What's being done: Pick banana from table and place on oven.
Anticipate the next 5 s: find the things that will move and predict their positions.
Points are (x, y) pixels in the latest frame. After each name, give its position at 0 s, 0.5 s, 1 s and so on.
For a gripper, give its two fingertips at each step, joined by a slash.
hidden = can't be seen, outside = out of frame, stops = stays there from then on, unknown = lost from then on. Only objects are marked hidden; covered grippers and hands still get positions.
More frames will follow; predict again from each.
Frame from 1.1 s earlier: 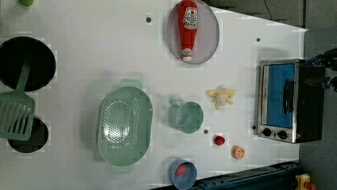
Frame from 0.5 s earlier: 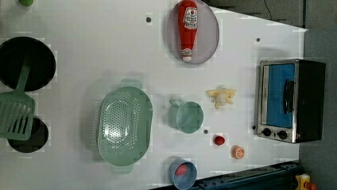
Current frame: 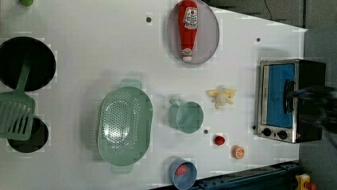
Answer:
peeled toy banana: (221, 97) (221, 97) (221, 97) (221, 98) (222, 98) (232, 96) (282, 84) (320, 88) (322, 105) (320, 114) (315, 107)
black robot gripper: (287, 94)/(299, 118) (255, 93)/(266, 113) (229, 92)/(239, 109) (226, 95)/(234, 108) (222, 98)/(228, 106) (231, 96)/(237, 102) (281, 83)/(289, 91) (322, 87)/(330, 95) (323, 103)/(330, 111) (320, 112)/(327, 120) (319, 100)/(325, 112)

